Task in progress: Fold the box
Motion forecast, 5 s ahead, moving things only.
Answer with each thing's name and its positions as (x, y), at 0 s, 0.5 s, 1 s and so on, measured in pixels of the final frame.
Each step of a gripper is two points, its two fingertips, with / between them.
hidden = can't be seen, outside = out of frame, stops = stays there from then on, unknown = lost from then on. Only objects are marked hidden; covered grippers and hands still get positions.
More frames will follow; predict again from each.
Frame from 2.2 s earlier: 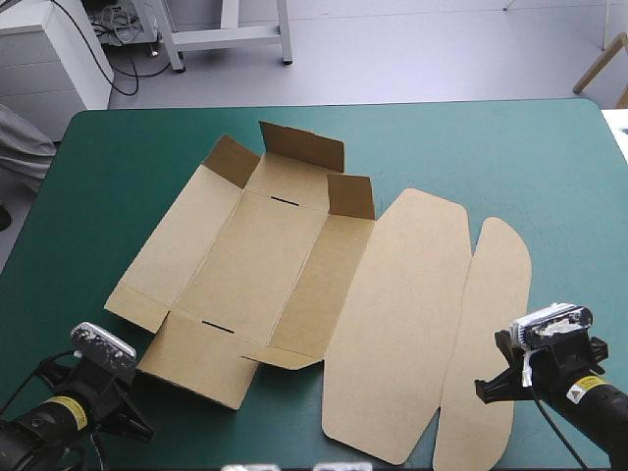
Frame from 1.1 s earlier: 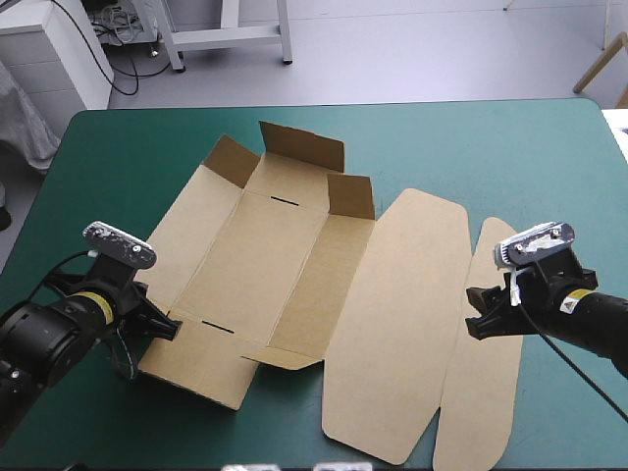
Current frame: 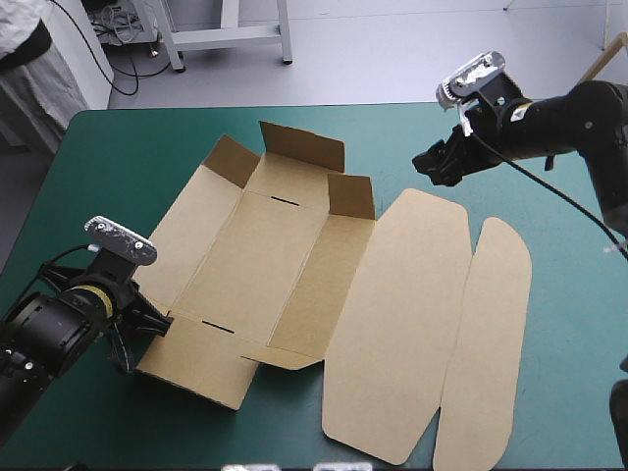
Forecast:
brown cardboard box: (335, 297) (335, 297) (335, 297) (335, 297) (330, 296) (325, 296) (313, 309) (304, 321) stops
right gripper: (434, 180)/(415, 164) (383, 187)/(368, 176) (350, 196)/(338, 187) (344, 206)/(336, 197) (341, 204)/(334, 197) (337, 202)/(331, 197) (314, 212)/(310, 208) (294, 226)/(291, 222) (294, 227)/(291, 223) (288, 211)/(281, 206) (335, 157)/(330, 151)

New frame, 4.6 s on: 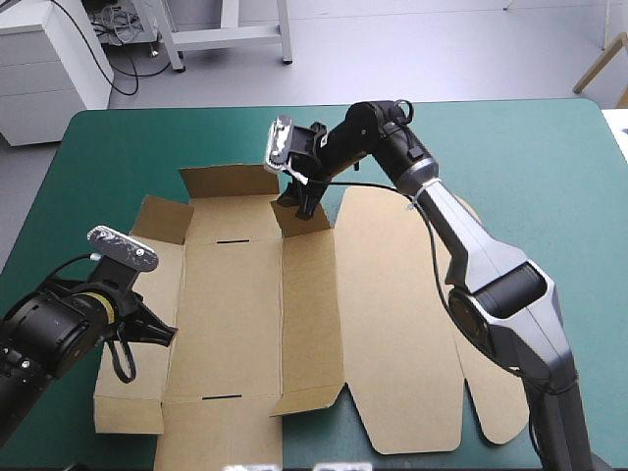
left gripper: (140, 297)/(166, 332) (139, 299)/(165, 334) (141, 302)/(167, 335) (146, 299)/(171, 332) (173, 280)/(192, 311) (176, 249)/(188, 275) (110, 218)/(111, 234) (22, 199)/(28, 219) (13, 206)/(14, 232) (39, 234)/(14, 263) (90, 296)/(50, 334)
right gripper: (286, 206)/(278, 200) (352, 145)/(347, 139) (427, 166)/(424, 160) (478, 219)/(477, 213) (491, 308)/(491, 302) (504, 342)/(503, 336) stops

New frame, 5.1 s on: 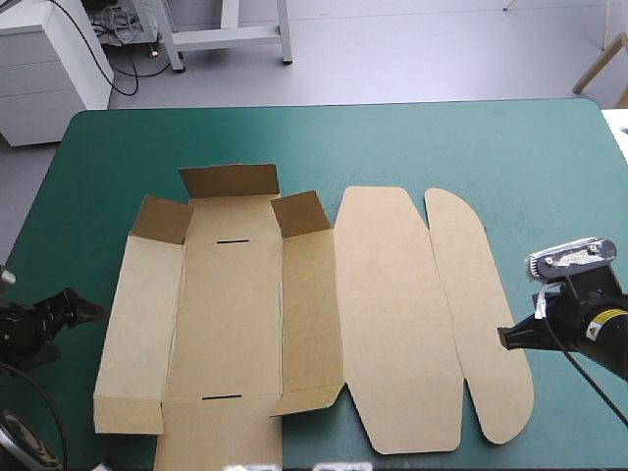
brown cardboard box: (306, 321) (306, 321) (307, 321) (312, 322) (315, 329) (316, 325) (330, 308) (340, 317) (349, 320) (325, 329) (334, 331)
left gripper: (104, 313)/(60, 353) (143, 337)/(101, 367) (169, 333)/(133, 359) (177, 339)/(148, 351) (157, 348)/(149, 353) (155, 334)/(149, 338) (185, 255)/(179, 256) (214, 224)/(211, 220) (254, 209)/(252, 204) (276, 205)/(276, 199) (296, 203)/(297, 195)
right gripper: (506, 339)/(505, 334) (505, 339)/(504, 334) (505, 339)/(504, 334) (505, 339)/(504, 334) (504, 339)/(503, 334) (503, 334)/(502, 328) (506, 334)/(505, 328) (527, 335)/(526, 329) stops

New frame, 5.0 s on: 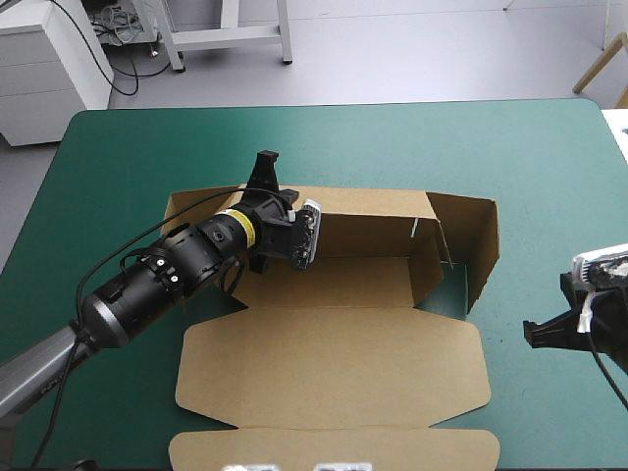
brown cardboard box: (334, 331) (333, 332) (333, 333) (332, 333) (332, 333) (329, 332) (327, 332) (324, 333) (322, 334) stops
left gripper: (296, 202)/(297, 194) (293, 213)/(295, 204) (291, 217)/(293, 208) (290, 217)/(292, 208) (289, 217)/(291, 208) (286, 215)/(287, 206) stops
right gripper: (532, 337)/(531, 330) (531, 333)/(532, 324) (533, 298)/(554, 249) (494, 209)/(502, 168) (456, 125)/(451, 92) (436, 150)/(429, 122) (437, 182)/(429, 155) (439, 203)/(429, 178) (446, 220)/(433, 192) (444, 247)/(430, 217) (440, 279)/(425, 249)

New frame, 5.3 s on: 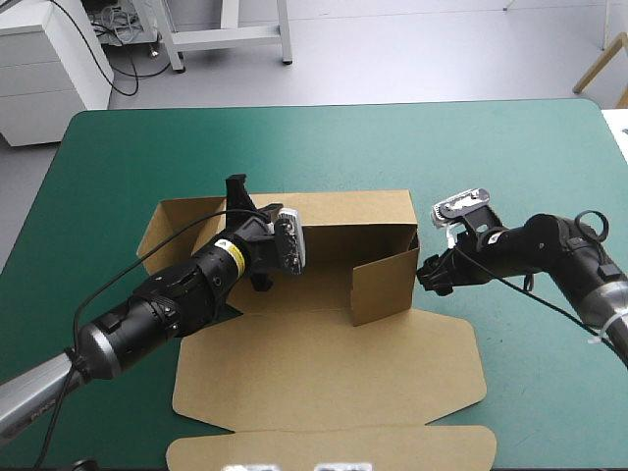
brown cardboard box: (317, 335) (317, 334) (317, 333) (317, 333) (318, 332) (356, 328) (371, 316) (371, 317) (371, 318) (373, 315) (377, 306)
left gripper: (281, 215)/(283, 206) (280, 215)/(282, 207) (283, 219)/(285, 210) (284, 219)/(286, 210) (285, 223)/(286, 214) (297, 240)/(291, 201) (318, 263)/(312, 212) (280, 257)/(268, 208) (189, 236)/(177, 192) (128, 221)/(106, 189) (124, 234)/(101, 200)
right gripper: (440, 293)/(424, 264) (433, 300)/(411, 278) (412, 286)/(394, 266) (412, 281)/(402, 257) (413, 280)/(408, 253) (421, 253)/(426, 238) (431, 241)/(437, 237) (431, 241)/(437, 237) (431, 241)/(437, 237) (432, 231)/(439, 227) (432, 204)/(439, 202)

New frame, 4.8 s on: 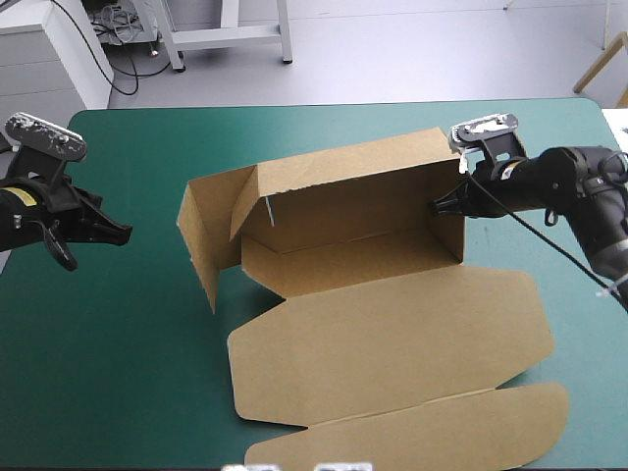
brown cardboard box: (378, 307) (377, 303) (376, 301) (375, 305) (375, 305) (375, 305) (375, 305) (376, 305) (380, 304) (405, 272) (433, 241)
left gripper: (124, 234)/(101, 200) (124, 234)/(102, 200) (125, 234)/(102, 199) (125, 235)/(102, 201) (126, 240)/(104, 208) (126, 240)/(104, 207) (127, 238)/(104, 205) (128, 237)/(105, 204) (129, 237)/(107, 204) (120, 233)/(94, 204) (102, 234)/(69, 204)
right gripper: (436, 209)/(443, 206) (424, 195)/(430, 193) (412, 184)/(421, 182) (410, 184)/(427, 172) (445, 154)/(438, 121) (436, 169)/(438, 144) (408, 191)/(430, 181) (404, 196)/(427, 189) (414, 190)/(426, 187) (455, 156)/(463, 154) (508, 120)/(515, 118)

